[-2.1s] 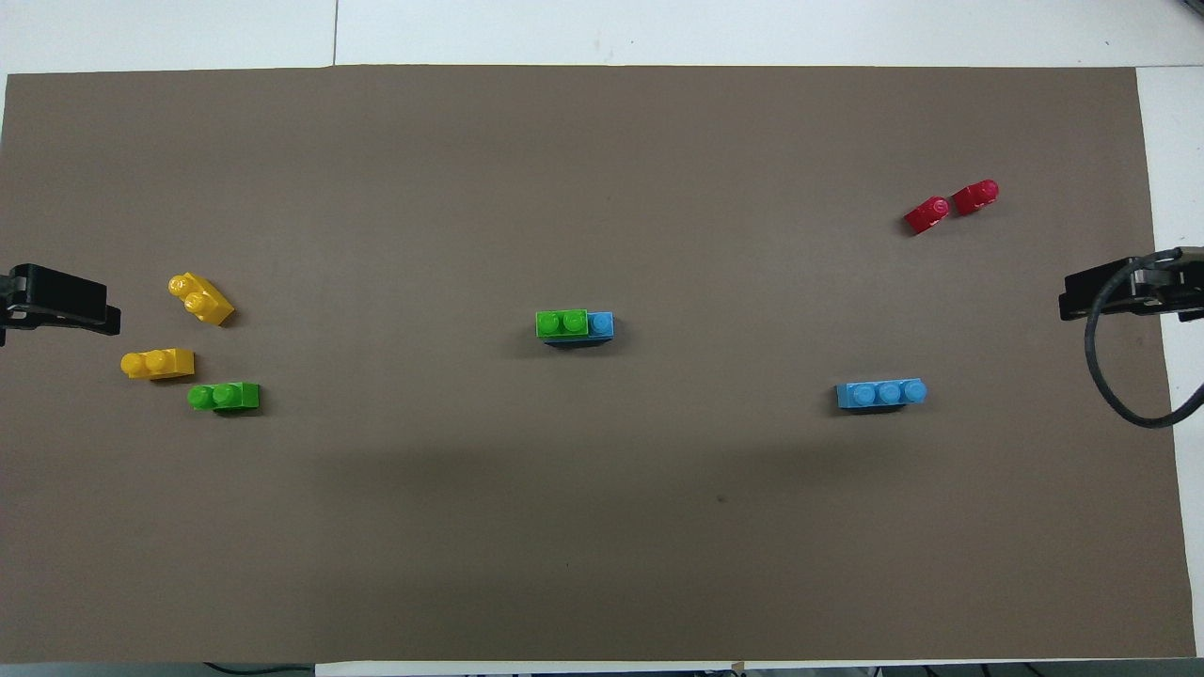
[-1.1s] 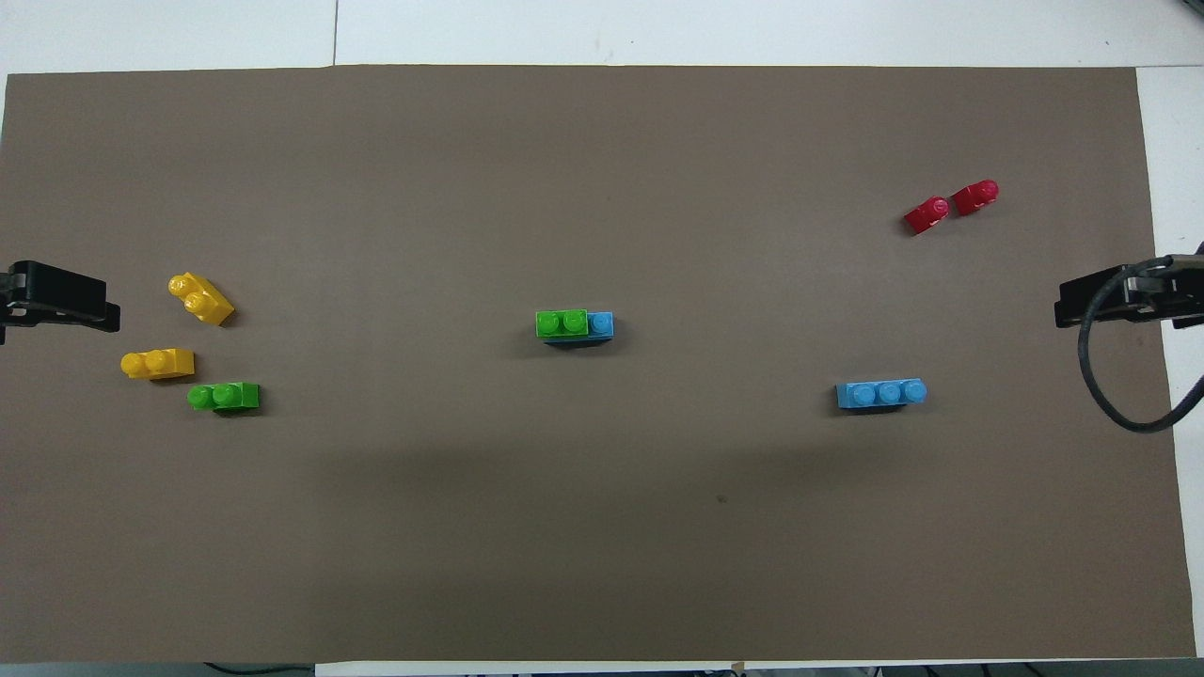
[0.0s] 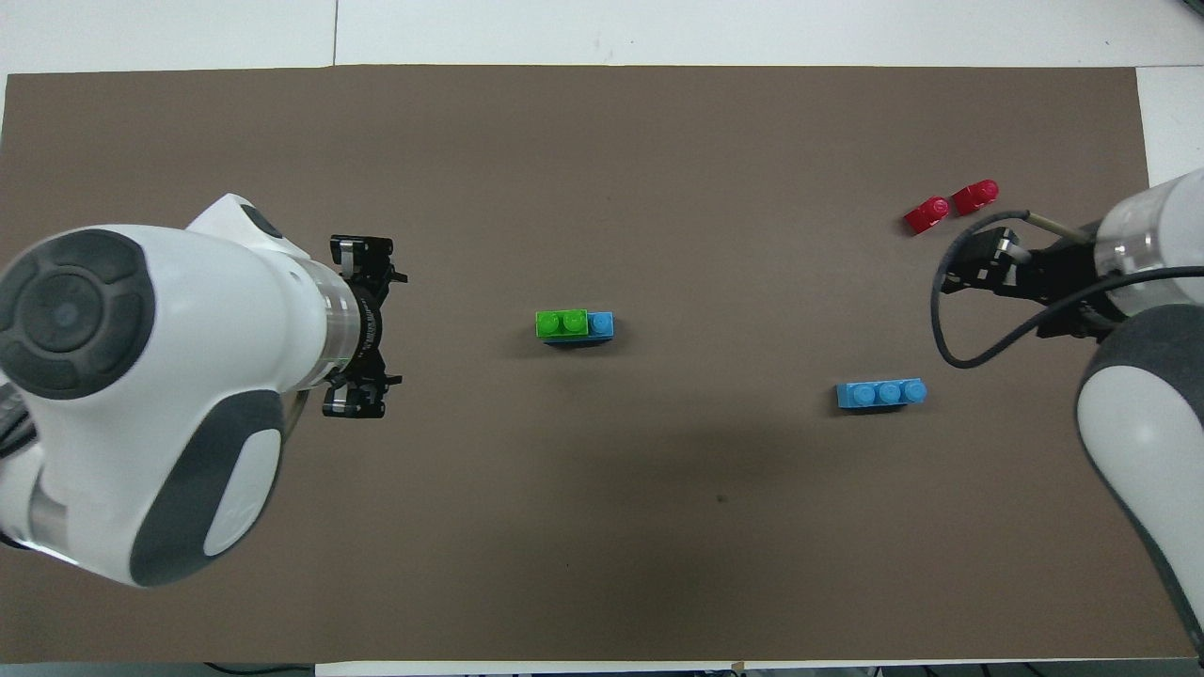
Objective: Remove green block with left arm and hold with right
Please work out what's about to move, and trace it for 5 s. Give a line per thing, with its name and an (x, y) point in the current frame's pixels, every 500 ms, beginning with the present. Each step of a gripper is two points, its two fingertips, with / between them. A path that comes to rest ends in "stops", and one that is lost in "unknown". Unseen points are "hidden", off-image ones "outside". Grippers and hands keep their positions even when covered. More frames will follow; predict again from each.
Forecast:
robot's left gripper: (396, 280)/(391, 372) (484, 282)/(494, 359) (508, 285)/(524, 356) (543, 297)/(559, 364) stops
robot's right gripper: (1037, 323)/(948, 282) (840, 342)/(804, 263) (702, 348)/(693, 269) (652, 356)/(652, 281) (627, 359)/(628, 287) (631, 360)/(630, 292) (612, 365)/(611, 298) (614, 365)/(611, 298) (612, 367)/(609, 302) (610, 368)/(607, 302) (600, 371)/(597, 309)

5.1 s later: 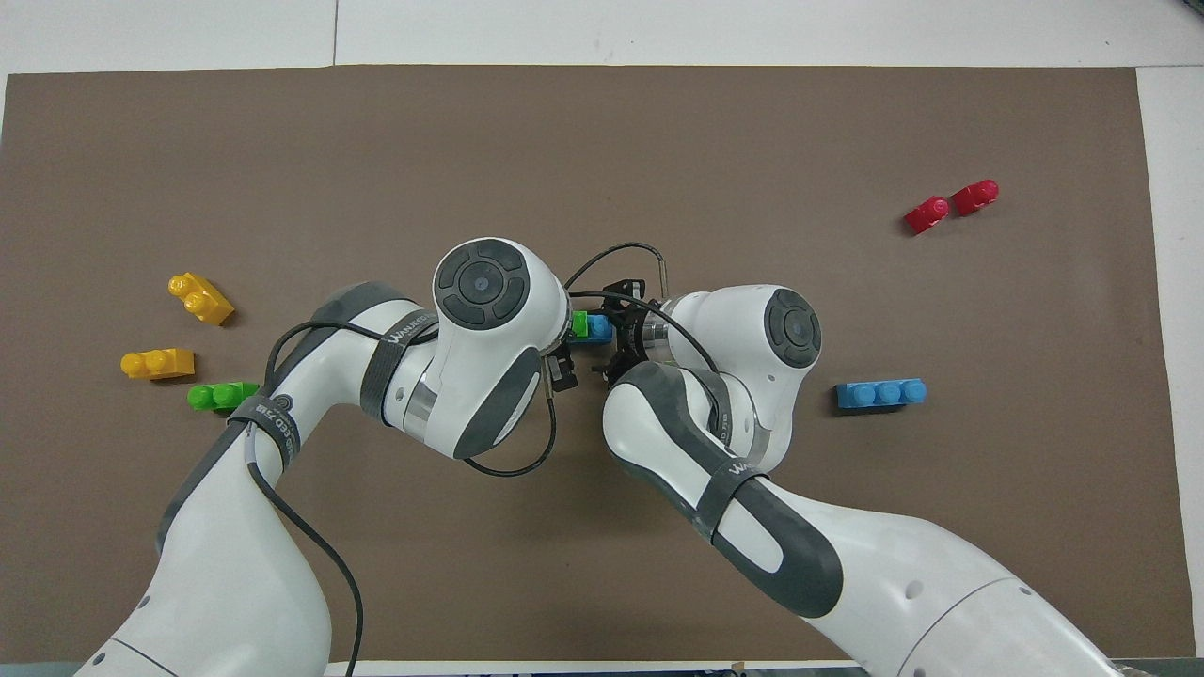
green block: (563, 323) (559, 346) (559, 346) hidden hidden hidden (375, 306) (288, 313) stops
long blue block: (576, 327) (574, 346) (574, 346) (574, 346) (574, 346) (585, 330) (668, 282) (816, 255) (865, 280) (881, 290) (879, 282)
robot's left gripper: (543, 297)/(563, 361) (544, 296)/(563, 360) (548, 308)/(565, 369) (563, 333)/(569, 357) (554, 329)/(561, 354) (500, 316)/(505, 342) (369, 288)/(365, 313) (297, 304)/(286, 326) (292, 304)/(280, 325) (297, 301)/(278, 331) (291, 275)/(255, 332)
robot's right gripper: (599, 367)/(595, 312) (592, 353)/(589, 329) (592, 353)/(589, 329) (591, 353)/(588, 329) (591, 353)/(588, 329) (594, 348)/(590, 324) (682, 272)/(676, 246) (841, 261)/(834, 236) (872, 300)/(866, 277) (892, 300)/(888, 276) (892, 293)/(891, 270)

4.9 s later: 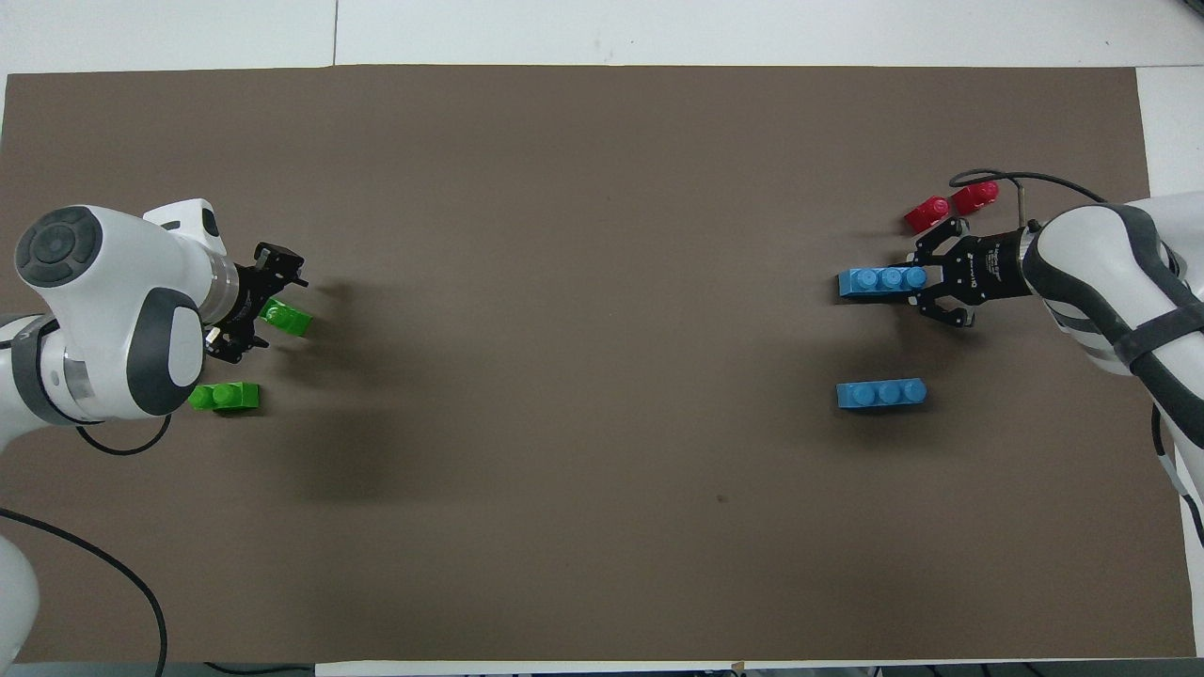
robot's left gripper: (297, 282)/(261, 338) (254, 247)/(208, 306) (164, 262)/(83, 306) (114, 309)/(15, 345) (74, 336)/outside (92, 336)/outside (90, 330)/outside stops
robot's right gripper: (893, 293)/(892, 270) (877, 293)/(876, 269) (870, 305)/(867, 260) (882, 303)/(877, 243) (912, 292)/(904, 227) (976, 265)/(948, 193) (1010, 243)/(966, 176) (1064, 262)/(986, 212) (1129, 295)/(1027, 290) (1151, 313)/(1044, 317) (1140, 307)/(1037, 309)

